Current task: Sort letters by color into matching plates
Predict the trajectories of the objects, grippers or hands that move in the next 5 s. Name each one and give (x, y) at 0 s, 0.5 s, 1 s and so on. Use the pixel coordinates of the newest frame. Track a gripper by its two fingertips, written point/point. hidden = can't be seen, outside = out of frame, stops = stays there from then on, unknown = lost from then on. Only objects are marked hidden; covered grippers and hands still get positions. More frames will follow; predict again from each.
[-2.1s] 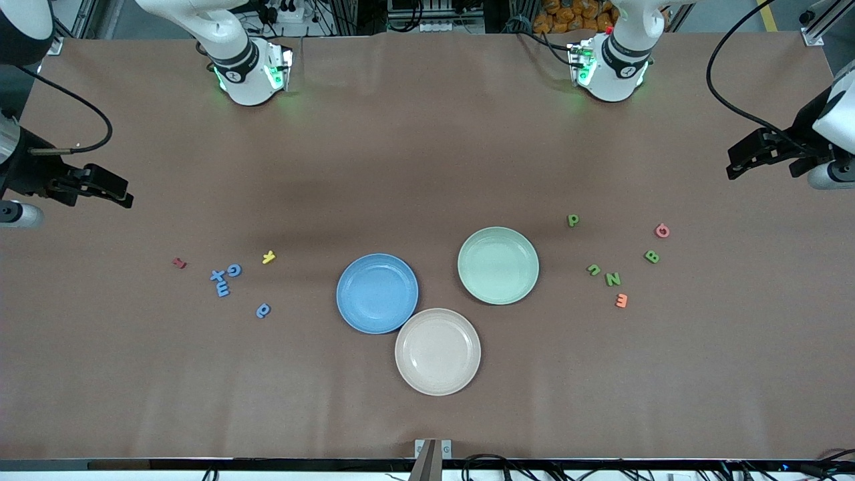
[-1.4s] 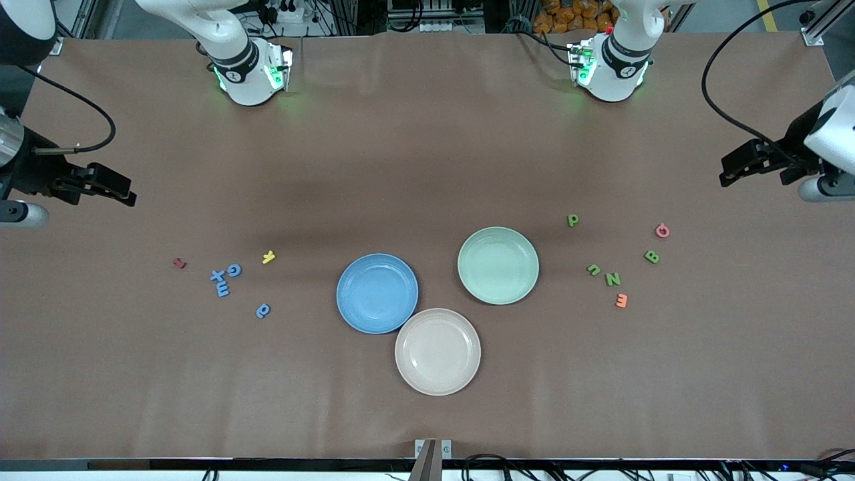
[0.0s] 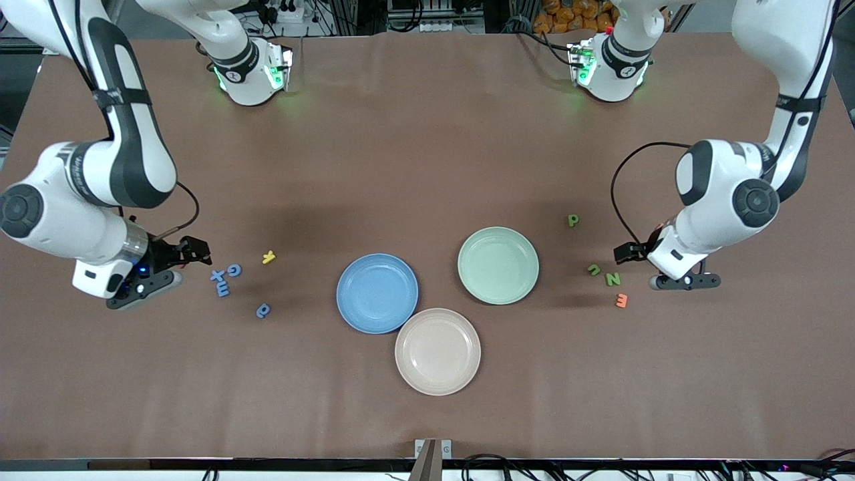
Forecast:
robot's left gripper: (620, 261)/(656, 260) (608, 270)/(642, 269) (604, 280)/(634, 279) (605, 281)/(633, 281) (602, 280)/(629, 281) (604, 281)/(630, 282) (604, 280)/(628, 282) (609, 282)/(622, 283) (608, 285)/(620, 286) (602, 274)/(615, 276) (553, 263)/(567, 264)
robot's right gripper: (171, 279)/(208, 261) (185, 290)/(219, 270) (189, 298)/(222, 279) (197, 304)/(229, 286) (200, 302)/(231, 285) (201, 301)/(232, 284) (206, 300)/(230, 287) stops

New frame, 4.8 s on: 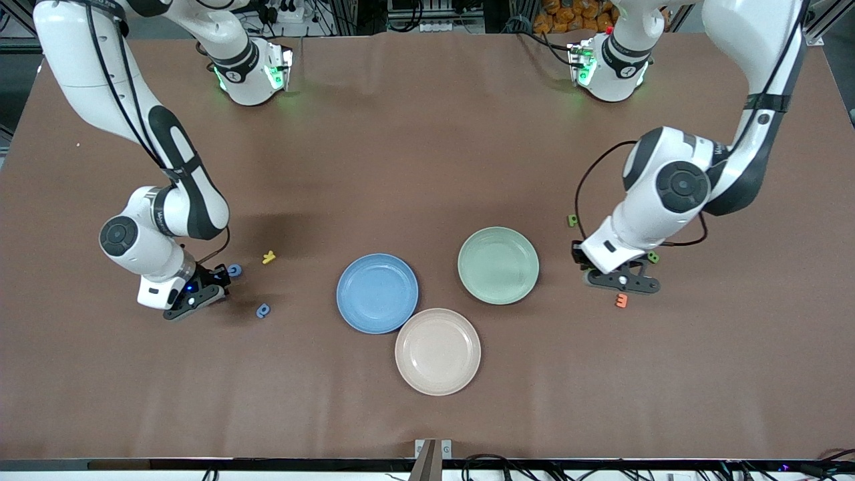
robot's left gripper: (584, 267)/(598, 269) (521, 260)/(535, 261) (505, 261)/(518, 262) (497, 263)/(527, 265) (516, 270)/(554, 269) (552, 271)/(593, 273) (575, 267)/(614, 276) (576, 260)/(614, 273) (581, 257)/(616, 274) stops
robot's right gripper: (210, 300)/(226, 291) (211, 299)/(225, 291) (212, 298)/(225, 291) (214, 297)/(225, 292) (210, 296)/(220, 291) (216, 297)/(227, 293) (276, 297)/(288, 295) (336, 290)/(348, 289) (367, 286)/(379, 286) (345, 294)/(378, 292) (295, 304)/(331, 304)

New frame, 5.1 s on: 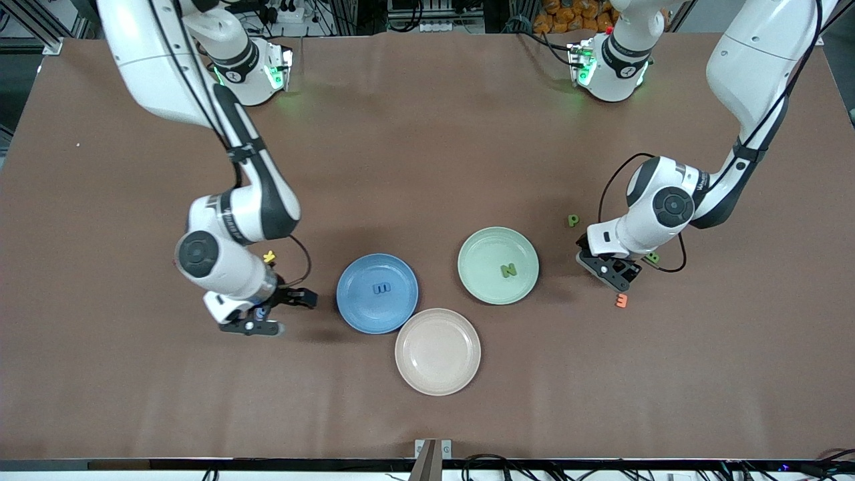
robot's left gripper: (582, 255)/(611, 277) (585, 258)/(611, 279) (586, 262)/(605, 277) (590, 268)/(598, 274) (588, 273)/(596, 280) (568, 276)/(577, 282) (513, 260)/(522, 265) (488, 249)/(497, 253) (485, 247)/(510, 256) (518, 246)/(555, 254) (564, 251)/(604, 255)
robot's right gripper: (274, 302)/(309, 305) (198, 304)/(232, 315) (186, 293)/(203, 322) (176, 282)/(178, 319) (182, 279)/(176, 317) (200, 275)/(193, 310) (210, 270)/(203, 303) (214, 267)/(207, 300) (217, 263)/(212, 295) (219, 262)/(215, 292) (219, 265)/(217, 290)

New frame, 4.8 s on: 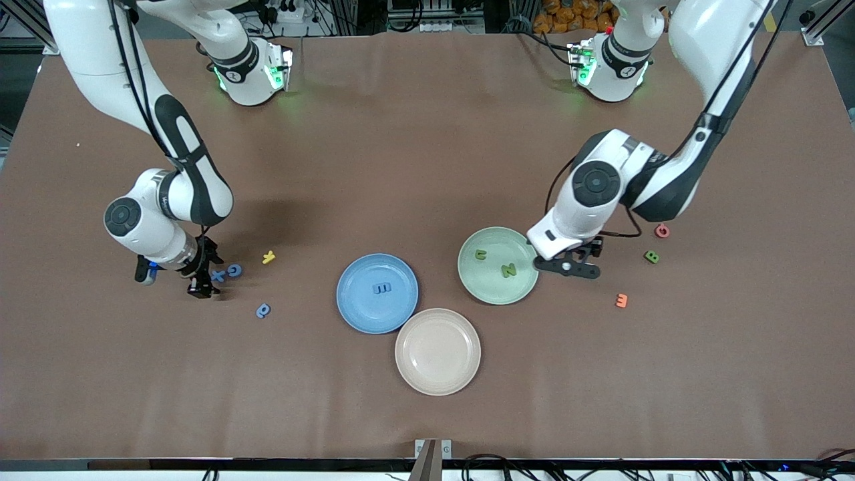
blue letter X: (218, 277) (218, 277) (218, 277) (218, 277) (218, 277) (218, 277) hidden hidden hidden hidden (363, 282)
robot's left gripper: (541, 248)/(580, 255) (587, 250)/(629, 251) (597, 249)/(639, 249) (606, 252)/(649, 251) (624, 253)/(667, 252) (628, 241)/(672, 240) (650, 233)/(695, 234) (659, 228)/(701, 237) (658, 226)/(694, 244) (657, 220)/(688, 242) (654, 228)/(685, 251)
robot's right gripper: (219, 264)/(216, 291) (219, 266)/(217, 288) (218, 267)/(217, 285) (218, 271)/(218, 282) (218, 272)/(218, 281) (212, 275)/(215, 284) (236, 284)/(243, 291) (284, 286)/(295, 289) (336, 289)/(347, 289) (364, 284)/(379, 283) (341, 290)/(377, 286)

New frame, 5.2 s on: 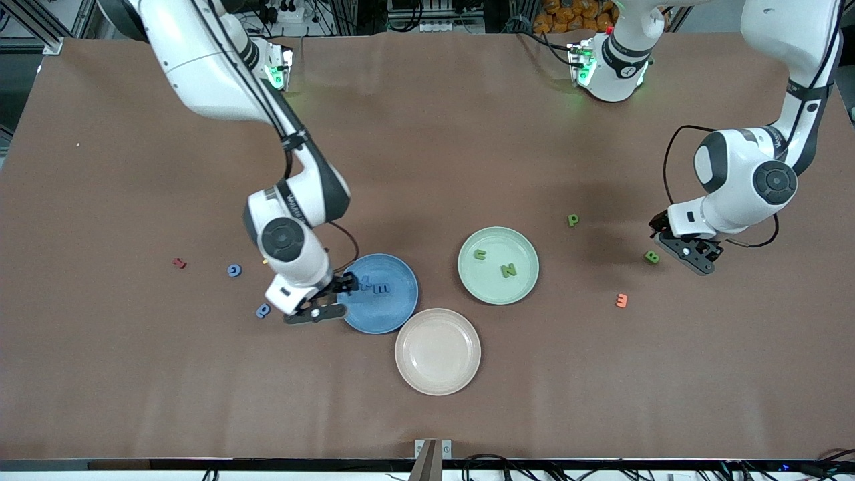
robot's left gripper: (654, 237)/(685, 259) (650, 241)/(680, 261) (644, 245)/(673, 263) (642, 249)/(668, 266) (640, 250)/(665, 266) (639, 252)/(663, 266) (642, 255)/(658, 265) (644, 256)/(655, 264) (645, 261)/(657, 268) (643, 270)/(655, 277) (634, 270)/(647, 277)
robot's right gripper: (313, 297)/(350, 291) (244, 303)/(283, 296) (198, 291)/(236, 280) (199, 278)/(234, 267) (206, 275)/(241, 264) (211, 277)/(245, 265) (219, 276)/(243, 268) (226, 275)/(241, 269) (228, 275)/(240, 271) (225, 278)/(238, 274) (282, 275)/(295, 275)

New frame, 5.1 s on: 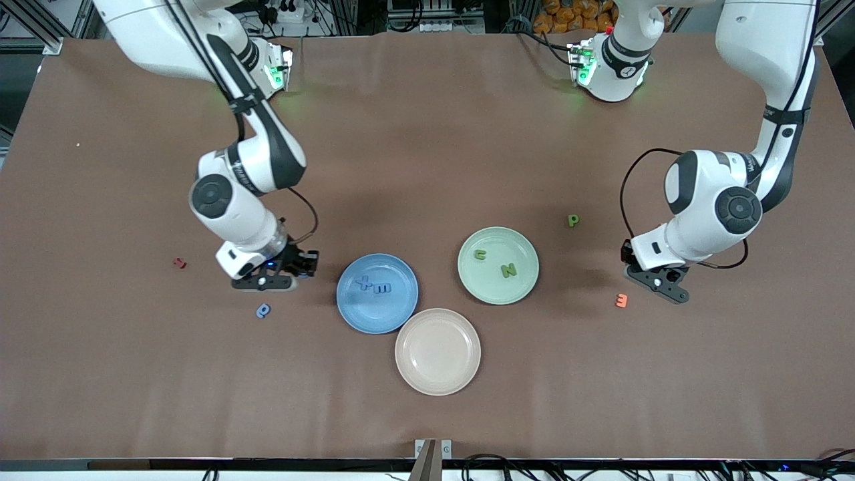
robot's left gripper: (627, 269)/(640, 275) (602, 265)/(616, 270) (582, 261)/(596, 266) (553, 258)/(567, 261) (521, 253)/(535, 255) (502, 253)/(515, 253) (493, 259)/(508, 259) (481, 264)/(514, 262) (510, 266)/(548, 262) (545, 265)/(585, 262) (570, 252)/(610, 246)
robot's right gripper: (300, 273)/(313, 272) (366, 267)/(379, 267) (363, 276)/(386, 277) (308, 300)/(343, 300) (261, 304)/(294, 314) (250, 296)/(274, 319) (252, 298)/(274, 322) (259, 306)/(269, 317) (261, 309)/(268, 315) (258, 314)/(268, 315) (303, 312)/(313, 311)

